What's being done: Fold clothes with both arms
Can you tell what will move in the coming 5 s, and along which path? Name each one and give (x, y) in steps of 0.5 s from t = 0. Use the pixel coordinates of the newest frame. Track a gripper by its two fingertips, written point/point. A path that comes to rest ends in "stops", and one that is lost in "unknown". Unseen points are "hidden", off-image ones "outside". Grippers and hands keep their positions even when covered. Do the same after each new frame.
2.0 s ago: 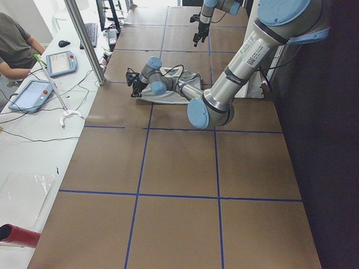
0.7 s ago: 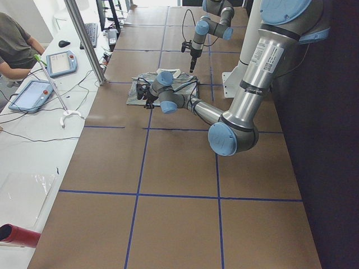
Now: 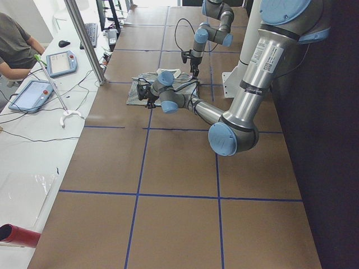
robot's right gripper: (194, 80)/(192, 74) (195, 81)/(192, 75) (195, 81)/(192, 74) (195, 72)/(192, 65) (193, 70)/(190, 62) (185, 79)/(182, 72) (182, 83)/(180, 78) (181, 81)/(181, 81) (179, 80)/(179, 80) (182, 74)/(182, 74) (183, 75)/(182, 71)

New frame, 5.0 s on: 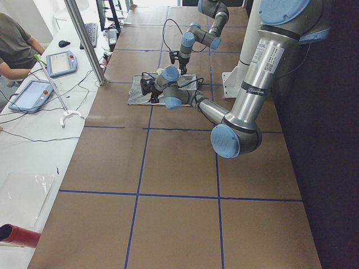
robot's left gripper: (150, 101)/(149, 93) (151, 101)/(149, 93) (151, 101)/(149, 93) (151, 101)/(149, 93) (151, 101)/(149, 93) (151, 101)/(149, 93) (151, 101)/(149, 93) (152, 101)/(150, 93) (153, 102)/(151, 93) (159, 99)/(157, 91) (186, 95)/(183, 87)
robot's right gripper: (183, 76)/(181, 71) (184, 75)/(185, 69) (191, 76)/(195, 72) (191, 78)/(196, 74) (191, 79)/(196, 75) (191, 80)/(196, 76) (192, 80)/(197, 76) (195, 80)/(196, 79) (195, 79)/(196, 79) (196, 77)/(197, 76) (197, 75)/(198, 74)

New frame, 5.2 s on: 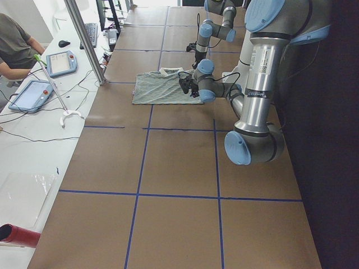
striped shirt: (168, 87) (168, 87) (168, 87) (168, 87) (168, 87) (168, 87) (173, 84) (179, 81) (178, 81) (175, 82) (173, 82)
robot's left gripper: (192, 96)/(188, 89) (201, 102)/(198, 95) (204, 104)/(201, 98) (204, 104)/(202, 99) (204, 105)/(201, 100) (203, 103)/(202, 101) (203, 96)/(203, 96) (210, 85)/(210, 85) (207, 75)/(207, 75) (188, 75)/(188, 75) (175, 82)/(175, 82)
robot's right gripper: (197, 74)/(198, 74) (197, 74)/(198, 74) (198, 74)/(198, 74) (198, 74)/(198, 73) (198, 74)/(198, 73) (197, 74)/(198, 73) (199, 72)/(199, 71) (209, 62)/(209, 62) (199, 56)/(200, 55) (181, 58)/(181, 57) (168, 64)/(168, 64)

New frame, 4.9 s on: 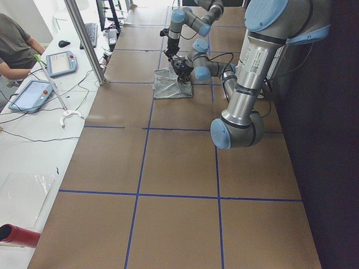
robot's left gripper: (180, 79)/(179, 79) (153, 92)/(153, 90) (146, 93)/(144, 87) (159, 83)/(159, 83) (169, 83)/(169, 83) (164, 88)/(164, 88) (142, 88)/(142, 88) (141, 87)/(141, 87) (153, 91)/(153, 91) (159, 96)/(159, 96) (163, 98)/(163, 98)
robot's right gripper: (171, 62)/(172, 62) (153, 71)/(157, 68) (145, 65)/(153, 61) (148, 61)/(155, 57) (149, 60)/(156, 56) (149, 61)/(156, 57) (150, 62)/(157, 58) (157, 66)/(163, 62) (165, 69)/(171, 64) (169, 73)/(175, 68) (172, 77)/(174, 76)

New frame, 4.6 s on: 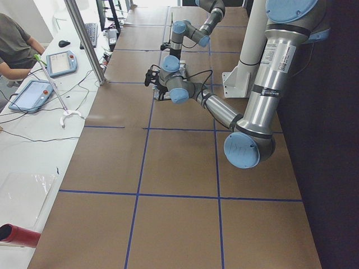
robot's left gripper: (160, 97)/(160, 97) (163, 98)/(163, 98) (163, 98)/(163, 98) (163, 98)/(163, 97) (163, 101)/(163, 101) (155, 114)/(155, 114) (147, 132)/(149, 129) (146, 163)/(154, 148) (169, 179)/(174, 161) (169, 181)/(175, 162) (163, 179)/(169, 160)
robot's right gripper: (170, 74)/(176, 70) (171, 78)/(172, 77) (165, 78)/(165, 78) (153, 73)/(153, 73) (144, 60)/(144, 60) (154, 39)/(154, 39) (165, 25)/(166, 23) (178, 16)/(178, 11) (183, 15)/(182, 10) (184, 12)/(183, 7) (185, 11)/(184, 6)

